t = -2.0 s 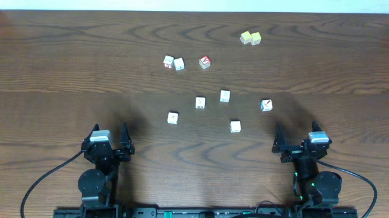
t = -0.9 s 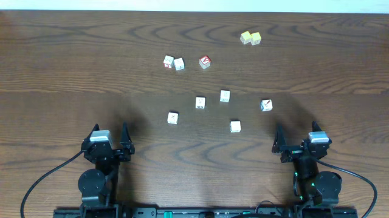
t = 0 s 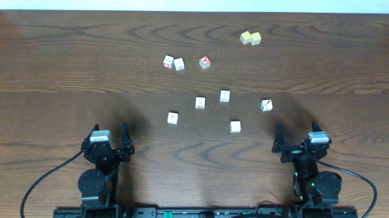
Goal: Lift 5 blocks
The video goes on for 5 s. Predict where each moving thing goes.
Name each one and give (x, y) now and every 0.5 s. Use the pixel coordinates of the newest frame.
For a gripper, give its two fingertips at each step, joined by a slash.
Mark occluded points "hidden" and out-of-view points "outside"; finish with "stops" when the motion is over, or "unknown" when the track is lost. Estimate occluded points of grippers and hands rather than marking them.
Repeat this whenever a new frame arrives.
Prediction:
robot's left gripper: (98, 126)/(123, 123) (98, 126)/(123, 123) (98, 126)/(123, 123) (98, 126)/(123, 123) (98, 126)/(123, 123) (116, 124)/(139, 125) (129, 116)/(151, 131) (135, 101)/(155, 104) (135, 110)/(160, 107) (149, 114)/(171, 114) (159, 120)/(179, 120)

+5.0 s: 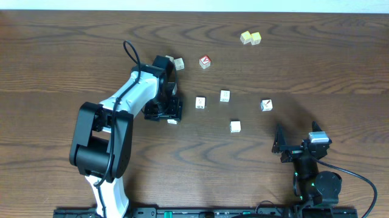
white picture block: (173, 118) (173, 118) (173, 118) (179, 122) (185, 125) stops
robot's left gripper: (159, 120)/(179, 120) (164, 116)/(181, 117) (166, 119)/(177, 120) (174, 121)/(181, 121) (181, 126)/(189, 126) (174, 130)/(188, 129) (179, 111)/(197, 110) (194, 96)/(211, 95) (192, 97)/(209, 96) (193, 101)/(209, 100) (196, 102)/(204, 102)

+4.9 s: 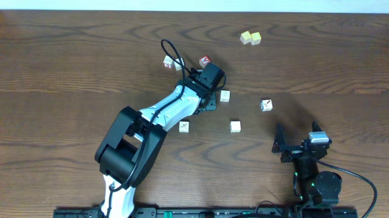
robot's left gripper: (196, 102)/(205, 101) (197, 112)/(204, 111) (203, 122)/(211, 121) (202, 120)/(212, 119) (199, 119)/(212, 117) (161, 96)/(182, 89) (157, 127)/(182, 122) (172, 126)/(190, 126) (173, 125)/(190, 126) (176, 130)/(191, 131) (181, 128)/(189, 129)

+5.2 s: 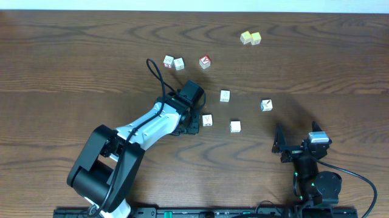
robot's left gripper: (182, 127)/(191, 127) (188, 123)/(196, 123) (192, 122)/(200, 122) (192, 121)/(200, 122) (190, 121)/(203, 121) (188, 118)/(201, 119) (158, 107)/(175, 104) (98, 133)/(122, 118) stops
robot's right gripper: (278, 125)/(311, 123) (278, 125)/(311, 123) (278, 125)/(311, 123) (278, 125)/(311, 123) (278, 125)/(311, 123) (278, 125)/(311, 123) (278, 125)/(311, 123) (279, 124)/(312, 122) (262, 144)/(282, 121) (267, 127)/(294, 119) (240, 125)/(264, 124)

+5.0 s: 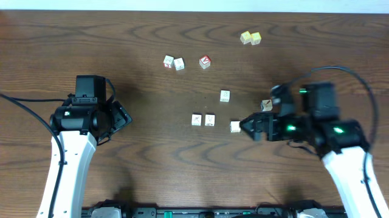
white block: (235, 127) hidden hidden hidden hidden hidden hidden (244, 120) stops
robot's right gripper: (240, 125)/(264, 124) (226, 127)/(253, 125) (227, 129)/(244, 128) (232, 128)/(241, 127) (239, 121)/(246, 121) (242, 120)/(249, 120) (239, 121)/(249, 122) (236, 114)/(253, 114) (220, 83)/(242, 87) (219, 93)/(231, 96) (220, 92)/(231, 93)

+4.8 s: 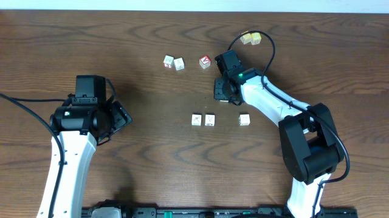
white block: (225, 96) hidden (229, 108) (227, 118) (225, 121) (225, 123) (226, 123) (227, 125) (227, 125) (225, 122) (225, 122)
robot's right gripper: (220, 92)/(230, 93) (222, 95)/(230, 95) (225, 104)/(232, 104) (222, 116)/(229, 117) (221, 121)/(228, 121) (219, 120)/(229, 120) (220, 120)/(231, 120) (221, 123)/(232, 121) (222, 125)/(231, 123) (221, 121)/(227, 120) (221, 122)/(228, 122)

